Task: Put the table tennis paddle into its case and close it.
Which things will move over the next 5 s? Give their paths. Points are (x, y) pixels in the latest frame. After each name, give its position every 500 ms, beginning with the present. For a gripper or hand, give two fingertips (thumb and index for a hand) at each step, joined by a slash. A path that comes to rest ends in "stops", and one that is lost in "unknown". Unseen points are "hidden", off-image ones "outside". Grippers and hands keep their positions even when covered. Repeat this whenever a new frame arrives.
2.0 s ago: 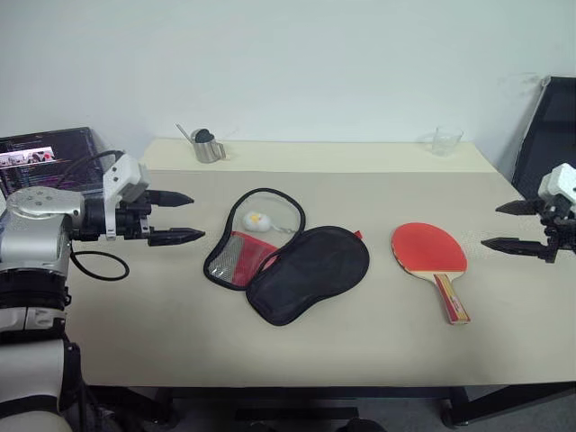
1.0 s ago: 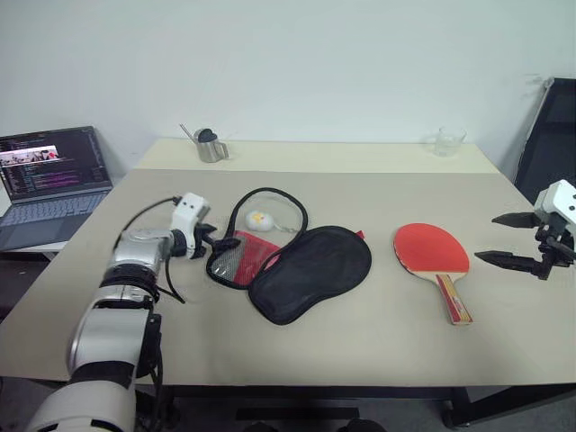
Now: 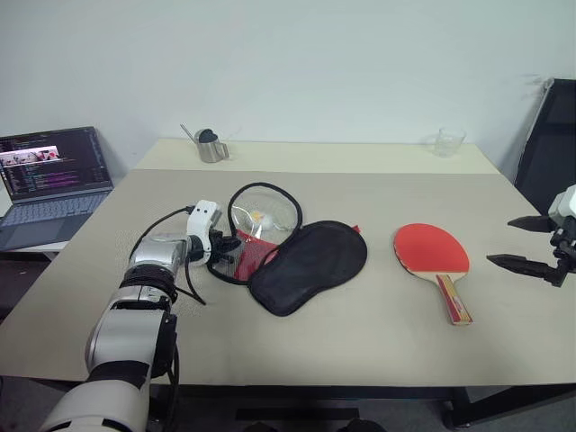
red table tennis paddle: (436, 261) (440, 263) (443, 265) (443, 265) (443, 265) (443, 265) (443, 265) (443, 265) (443, 265) (440, 259) (431, 239)
black and red paddle case: (288, 251) (299, 248) (301, 239) (306, 227) (312, 223) stops
white plush zipper charm: (259, 221) (266, 220) (269, 216) (272, 209) (277, 200) stops
left gripper: (241, 242)/(236, 239) (252, 243)/(248, 240) (256, 240)/(252, 237) (266, 234)/(261, 230) (275, 233)/(270, 229) (282, 235)/(275, 230) (288, 235)/(270, 225) (289, 238)/(267, 217) (307, 268)/(297, 238) stops
right gripper: (486, 257)/(507, 223) (457, 264)/(473, 231) (436, 270)/(450, 237) (430, 273)/(444, 238) (429, 275)/(444, 242) (429, 275)/(444, 242) (433, 276)/(449, 245) (444, 281)/(469, 260) (435, 293)/(462, 284) (437, 281)/(458, 277) (433, 264)/(452, 260)

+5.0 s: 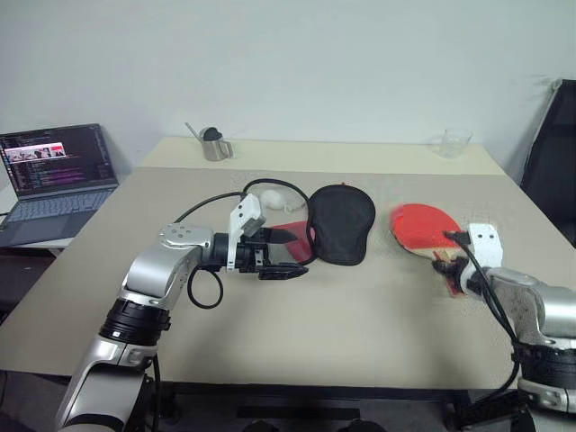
red table tennis paddle: (431, 239) (386, 184) (328, 200) (342, 206) (341, 207) (336, 210) (336, 214) stops
left gripper: (309, 269)/(298, 238) (292, 272)/(280, 243) (283, 287)/(270, 257) (284, 288)/(270, 257) (284, 288)/(271, 257) (285, 289)/(272, 258) (288, 290)/(274, 259) (282, 282)/(270, 256) (265, 263)/(257, 249) (248, 244)/(244, 242) (264, 239)/(259, 237)
right gripper: (433, 264)/(452, 260) (386, 211)/(402, 207) (329, 223)/(342, 220) (335, 229)/(348, 225) (334, 229)/(347, 226) (328, 231)/(343, 228) (323, 231)/(345, 229) (320, 232)/(348, 228) (323, 238)/(348, 225) (326, 243)/(348, 222) (320, 247)/(340, 226)

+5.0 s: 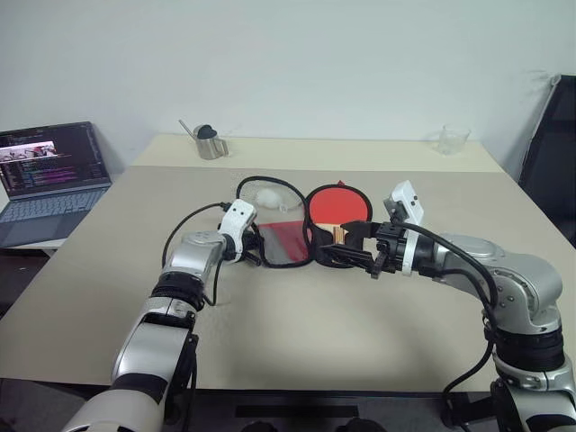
red table tennis paddle: (339, 216) (345, 217) (345, 217) (336, 216) (337, 217) (333, 217) (331, 217) (329, 217) (329, 219) (338, 228) (342, 266)
black and red paddle case: (306, 223) (339, 218) (343, 223) (335, 223) (337, 223) (333, 223) (331, 223) (329, 223) (330, 224) (340, 235) (344, 276)
white plush zipper charm: (267, 199) hidden (274, 199) hidden (269, 199) (264, 200) (264, 200) (264, 200) (265, 200) (270, 199) (284, 214)
left gripper: (264, 239)/(259, 237) (312, 212)/(309, 209) (331, 231)/(328, 229) (304, 219)/(301, 215) (288, 231)/(284, 226) (287, 241)/(280, 224) (287, 246)/(278, 225) (286, 252)/(275, 226) (286, 256)/(274, 227) (287, 257)/(275, 227) (291, 257)/(280, 228)
right gripper: (320, 247)/(340, 226) (373, 237)/(394, 216) (376, 239)/(400, 218) (362, 239)/(385, 235) (352, 246)/(359, 243) (342, 244)/(350, 242) (338, 247)/(345, 244) (334, 250)/(340, 245) (335, 256)/(340, 250) (348, 274)/(352, 269) (363, 327)/(365, 320)

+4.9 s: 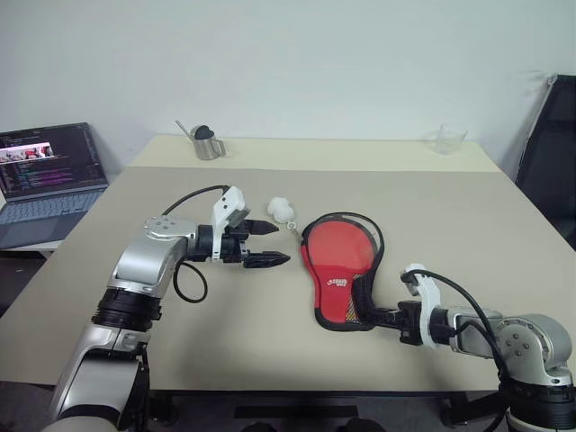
red table tennis paddle: (341, 259) (345, 293) (345, 300) (348, 299) (347, 299) stops
black and red paddle case: (343, 269) (347, 306) (347, 313) stops
white plush zipper charm: (281, 210) (297, 229) (301, 233) (301, 233) (301, 233) (299, 233) (298, 233) (304, 234) (311, 230) hidden hidden
left gripper: (291, 257)/(279, 229) (294, 257)/(284, 228) (294, 257)/(284, 228) (296, 250)/(284, 223) (302, 228)/(283, 207) (310, 229)/(288, 214) (312, 236)/(293, 222) (318, 246)/(301, 230) (316, 234)/(309, 227) (330, 234)/(323, 226) (347, 229)/(339, 222)
right gripper: (362, 317)/(364, 311) (366, 366)/(369, 358) (368, 380)/(374, 364) (407, 351)/(423, 330) (353, 270)/(376, 249) (317, 272)/(343, 253) (308, 282)/(334, 265) (309, 282)/(334, 265) (306, 282)/(332, 265) (305, 286)/(331, 267) (304, 289)/(329, 269)

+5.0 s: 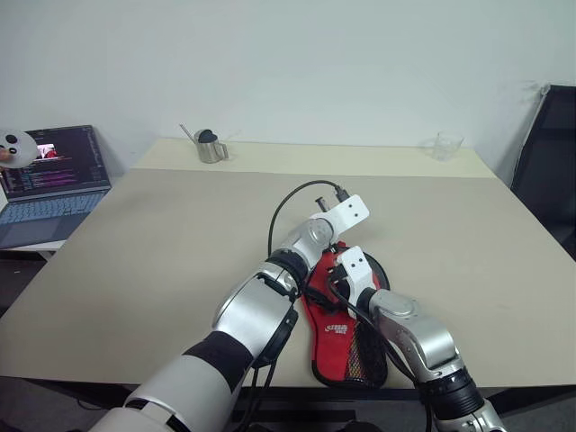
white plush zipper charm: hidden hidden hidden hidden hidden (364, 228) (362, 228) (357, 227) (355, 227) (351, 226) (358, 224)
white handheld controller: (14, 149) (27, 169) (39, 189) (37, 204) hidden hidden hidden hidden hidden hidden hidden
left gripper: (347, 229)/(339, 222) (359, 233)/(353, 225) (372, 236)/(366, 228) (378, 239)/(372, 229) (374, 241)/(362, 222) (369, 224)/(352, 205) (368, 218)/(349, 193) (369, 262)/(346, 243) (362, 272)/(341, 254) (359, 277)/(338, 259) (362, 279)/(340, 260)
right gripper: (304, 289)/(329, 269) (306, 293)/(331, 272) (308, 297)/(334, 275) (310, 299)/(334, 277) (310, 299)/(334, 276) (340, 305)/(361, 281) (400, 292)/(422, 271) (409, 220)/(439, 212) (364, 220)/(388, 216) (339, 223)/(360, 219) (347, 221)/(361, 218)
human hand: (9, 156)/(18, 142) (20, 181)/(47, 157) (31, 207)/(77, 173) (24, 222)/(83, 184) (0, 193)/(33, 164) outside outside outside outside outside outside

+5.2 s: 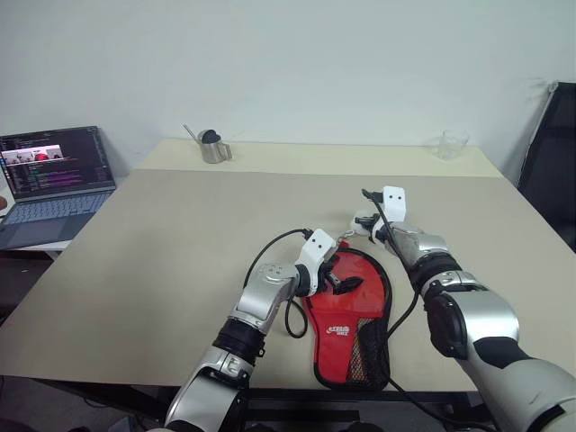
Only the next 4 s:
red table tennis paddle: (345, 301) (349, 302) (355, 304) (360, 305) (361, 306) (362, 307) (363, 308) (363, 308) (350, 304)
black and red paddle case: (348, 317) (353, 318) (357, 319) (362, 320) (363, 321) (364, 322) (364, 323) (364, 323) (352, 320)
white plush zipper charm: (364, 223) (389, 251) (409, 284) (429, 317) (430, 360) (431, 394) (422, 421) (372, 413) (374, 410)
left gripper: (364, 280)/(341, 260) (368, 283)/(346, 262) (371, 287)/(350, 265) (375, 292)/(355, 267) (376, 293)/(356, 268) (378, 294)/(357, 269) (379, 295)/(358, 270) (378, 295)/(357, 270) (294, 248)/(288, 219)
right gripper: (356, 220)/(365, 217) (382, 248)/(392, 244) (404, 282)/(414, 276) (427, 316)/(436, 308) (430, 362)/(437, 350) (433, 399)/(438, 386) (436, 427)/(440, 408) (441, 418)/(444, 368) (465, 319)/(468, 287)

